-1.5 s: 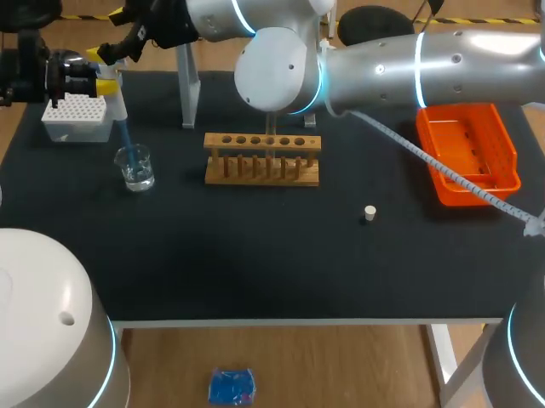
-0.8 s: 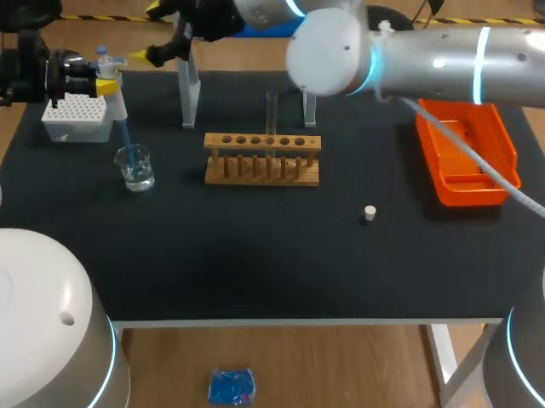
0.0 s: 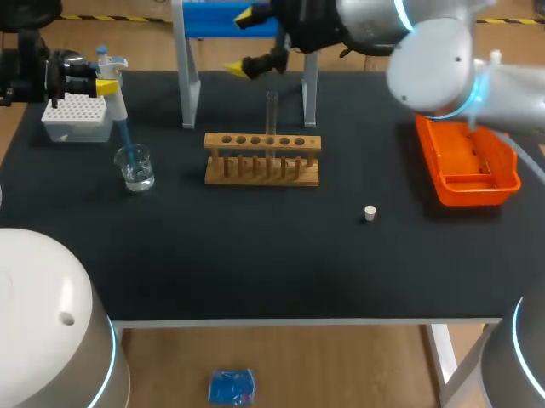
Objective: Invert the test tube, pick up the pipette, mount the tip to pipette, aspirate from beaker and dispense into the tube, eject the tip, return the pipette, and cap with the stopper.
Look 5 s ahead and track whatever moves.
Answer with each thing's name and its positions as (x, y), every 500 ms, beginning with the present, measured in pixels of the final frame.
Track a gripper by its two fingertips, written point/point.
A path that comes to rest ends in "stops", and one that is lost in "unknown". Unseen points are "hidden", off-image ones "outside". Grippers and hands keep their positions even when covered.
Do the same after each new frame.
white pipette with blue tip: (114, 100) (114, 100) (114, 100) (114, 100) (114, 100) (114, 100) (114, 95) (113, 86) (117, 70) (118, 60) (115, 62)
robot's left gripper: (117, 75)/(117, 82) (117, 75)/(117, 82) (117, 75)/(117, 82) (117, 75)/(117, 82) (117, 75)/(117, 82) (117, 75)/(117, 82) (116, 74)/(117, 82) (117, 60)/(118, 68) (122, 41)/(124, 49) (124, 30)/(126, 38) (119, 35)/(121, 44)
robot's right gripper: (224, 68)/(232, 28) (276, 89)/(285, 51) (304, 109)/(310, 73) (306, 128)/(313, 93) stops

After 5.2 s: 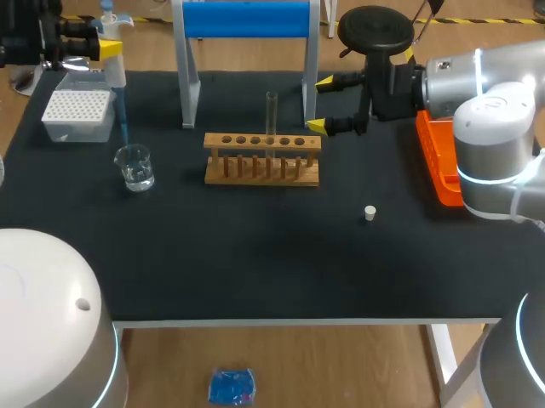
white pipette with blue tip: (114, 64) (146, 32) (177, 0) (226, 0) (264, 0) (272, 0) stops
robot's left gripper: (119, 35)/(121, 44) (127, 27)/(129, 36) outside outside outside outside outside outside outside outside outside

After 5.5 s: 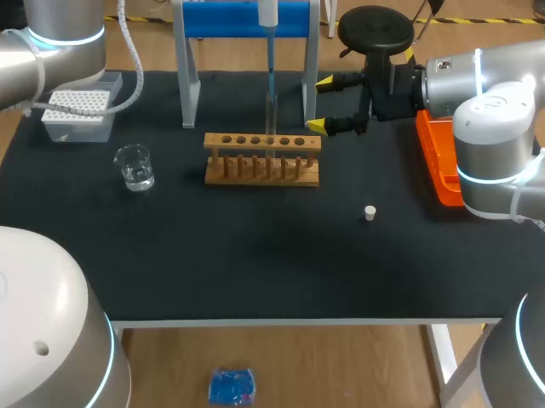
white pipette with blue tip: (267, 3) (265, 2) (265, 1) (264, 4) (263, 4) (263, 4) (263, 5) (263, 7) (263, 13) (263, 18) (265, 21)

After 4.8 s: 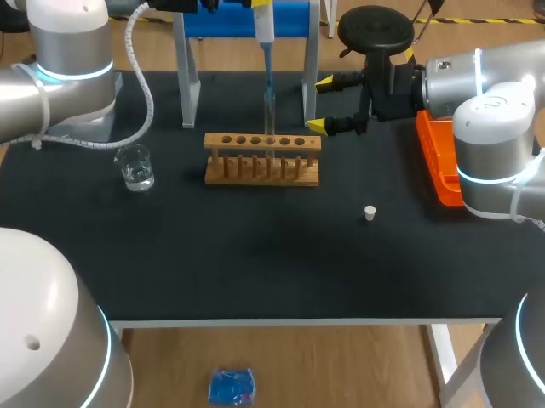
white pipette with blue tip: (264, 20) (266, 22) (266, 22) (265, 21) (266, 20) (267, 21) (269, 23) (271, 26) (273, 29) (274, 32) (272, 35)
robot's left gripper: outside outside outside outside outside outside outside outside/(282, 4) outside/(285, 7) (283, 2)/(286, 10) (280, 5)/(283, 13)

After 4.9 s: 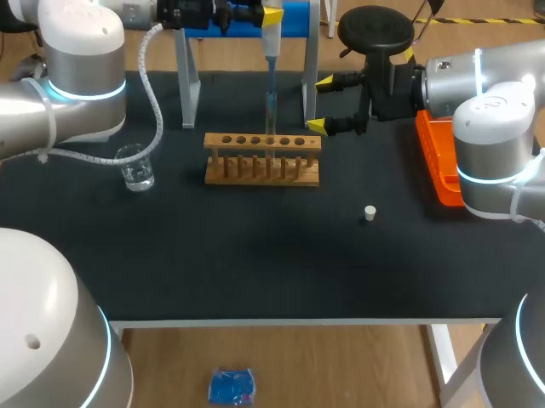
robot's right gripper: (306, 124)/(313, 91) (306, 124)/(313, 91) (306, 124)/(313, 91) (306, 124)/(313, 91) (306, 124)/(313, 91) (306, 123)/(313, 90) (328, 90)/(341, 58) (342, 57)/(358, 29) (341, 50)/(356, 22) (311, 15)/outside outside

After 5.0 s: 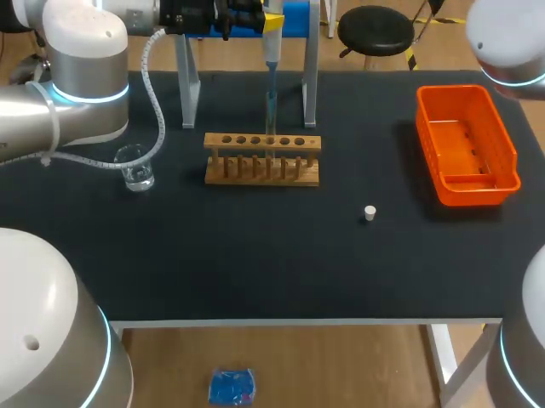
robot's right gripper: outside outside outside outside outside outside outside outside outside outside (343, 28)/(357, 0)

